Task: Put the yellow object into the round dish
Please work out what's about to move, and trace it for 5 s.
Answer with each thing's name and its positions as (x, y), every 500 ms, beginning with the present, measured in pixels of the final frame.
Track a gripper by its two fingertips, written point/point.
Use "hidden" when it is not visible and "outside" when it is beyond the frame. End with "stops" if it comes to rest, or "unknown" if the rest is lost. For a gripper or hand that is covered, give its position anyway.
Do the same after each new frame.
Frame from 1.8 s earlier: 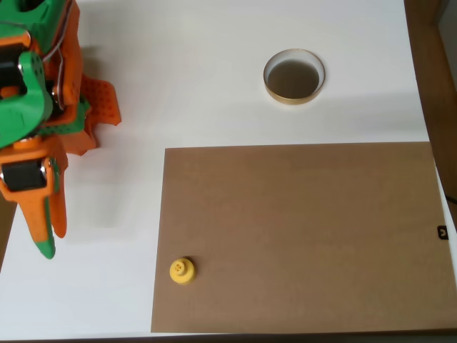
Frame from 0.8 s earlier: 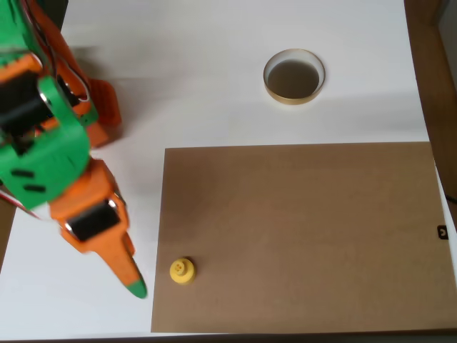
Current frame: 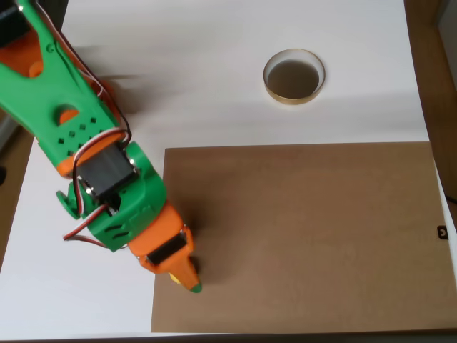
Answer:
yellow cylindrical peg: (182, 271) (184, 271) (181, 270) (212, 229) (261, 148) (282, 85) (289, 60) (297, 65) (298, 70) stops
gripper: (175, 252)/(195, 284) (173, 255)/(190, 284) (173, 260)/(180, 272) (196, 244)/(205, 255) (263, 144)/(277, 145) (282, 84)/(296, 81) (281, 66)/(294, 62) (287, 73)/(305, 68) (309, 86)/(347, 78) (259, 219)/(292, 241) (169, 265)/(180, 302)

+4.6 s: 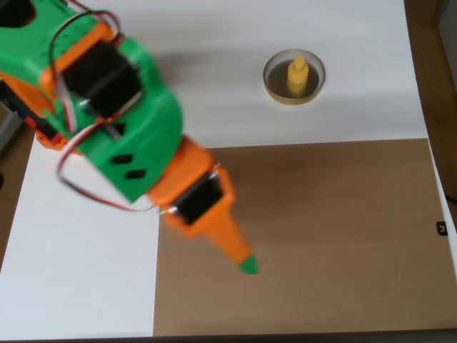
gripper: (228, 239)/(255, 266) (160, 272)/(168, 311) (140, 267)/(146, 304) (151, 249)/(161, 281) (138, 246)/(145, 283) (133, 241)/(140, 280) (116, 234)/(116, 266) (106, 232)/(103, 262) (105, 232)/(101, 260) (105, 233)/(101, 258) (105, 233)/(103, 244)

